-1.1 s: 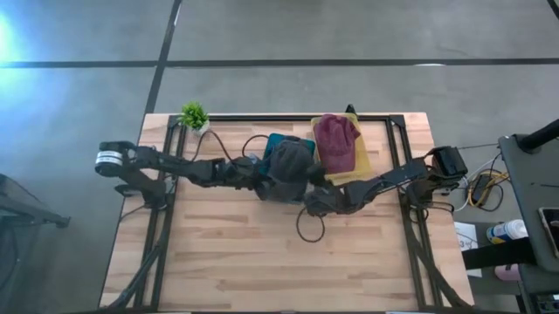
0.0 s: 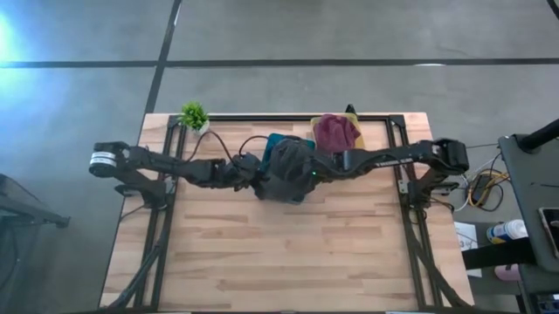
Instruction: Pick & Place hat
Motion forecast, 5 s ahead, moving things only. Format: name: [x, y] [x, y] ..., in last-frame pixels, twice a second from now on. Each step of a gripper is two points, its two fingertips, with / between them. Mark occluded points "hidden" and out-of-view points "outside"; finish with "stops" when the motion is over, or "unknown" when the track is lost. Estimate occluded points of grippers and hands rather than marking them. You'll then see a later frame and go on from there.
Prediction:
robot's left gripper: [265, 173]/[269, 177] [263, 177]/[267, 182] [264, 179]/[268, 183] [264, 182]/[268, 186] [270, 184]/[274, 189] [262, 156]/[267, 161] [265, 156]/[270, 160] [257, 156]/[261, 160] [234, 166]/[236, 170] [237, 179]/[234, 184] [236, 201]/[236, 204]
robot's right gripper: [309, 175]/[314, 172] [293, 165]/[297, 161] [283, 170]/[287, 166] [289, 161]/[293, 157] [297, 171]/[300, 166] [303, 165]/[308, 160] [314, 186]/[319, 181] [324, 207]/[329, 202] [345, 187]/[345, 186] [344, 181]/[344, 181] [319, 193]/[319, 193]

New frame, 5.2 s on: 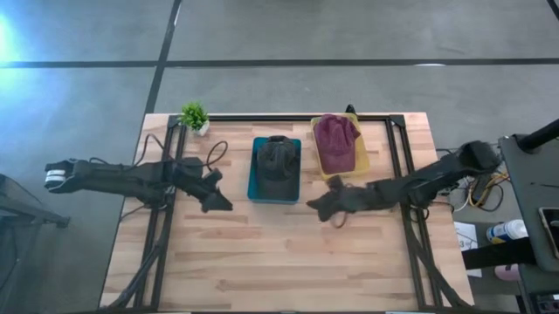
dark gray cap: [278, 167] [278, 167] [271, 147] stops
teal plastic bin: [274, 169] [274, 169] [270, 151] stops
maroon cap: [336, 143] [336, 143] [336, 143] [336, 143] [336, 143] [336, 143] [327, 141] [322, 140] [317, 140] stops
yellow plastic bin: [341, 146] [341, 146] [341, 146] [341, 146] [341, 146] [340, 146] [330, 144] [325, 143] [320, 143] stops
robot's left gripper: [232, 206]/[233, 209] [231, 202]/[232, 205] [233, 200]/[236, 204] [243, 195]/[244, 198] [243, 195]/[244, 198] [243, 195]/[244, 198] [235, 192]/[238, 195] [226, 164]/[231, 166] [233, 153]/[238, 156] [238, 147]/[243, 150] [243, 181]/[243, 185]
robot's right gripper: [307, 202]/[307, 202] [288, 205]/[288, 205] [286, 175]/[286, 175] [346, 168]/[346, 168] [374, 155]/[374, 155] [367, 151]/[368, 151] [353, 151]/[353, 151] [353, 142]/[353, 142] [337, 133]/[338, 133] [346, 136]/[346, 136] [344, 169]/[344, 169]

